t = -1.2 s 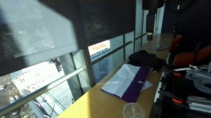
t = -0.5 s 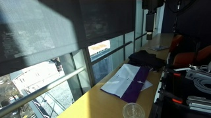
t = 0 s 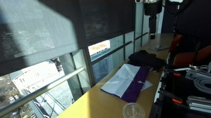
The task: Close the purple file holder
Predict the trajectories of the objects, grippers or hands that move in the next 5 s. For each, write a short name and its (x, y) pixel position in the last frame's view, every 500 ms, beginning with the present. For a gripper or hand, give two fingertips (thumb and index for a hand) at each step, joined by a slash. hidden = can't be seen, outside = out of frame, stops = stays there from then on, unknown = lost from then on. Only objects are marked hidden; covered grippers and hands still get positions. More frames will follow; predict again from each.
purple file holder: (127, 82) (127, 82) (127, 82) (127, 82) (127, 82) (127, 82) (127, 82) (127, 82) (125, 82) (124, 81) (122, 75)
human hand: outside outside outside (204, 41)/(202, 45) (203, 46)/(201, 49) (202, 49)/(200, 52) (202, 50)/(199, 52) (203, 50)/(200, 52) (205, 46)/(202, 49) outside outside
gripper: (152, 32)/(152, 39) (150, 30)/(150, 34) (145, 36)/(144, 36) (138, 47)/(135, 46) (133, 56)/(129, 56) (133, 61)/(129, 62) (132, 63)/(128, 64) (132, 65)/(128, 66) (130, 66)/(128, 66) (125, 64)/(125, 64) (121, 53)/(121, 53)

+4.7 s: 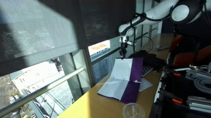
purple file holder: (123, 80) (122, 70) (125, 67) (128, 70) (128, 72) (125, 73) (126, 78) (127, 81) stops
gripper: (123, 60)/(123, 60) (119, 48)/(119, 48) (120, 49)/(120, 49) (124, 54)/(124, 54) (121, 54)/(121, 54) (120, 56)/(120, 56) (117, 57)/(117, 60) (121, 53)/(120, 57) (136, 45)/(134, 48) (147, 40)/(146, 45) (146, 35)/(145, 40)

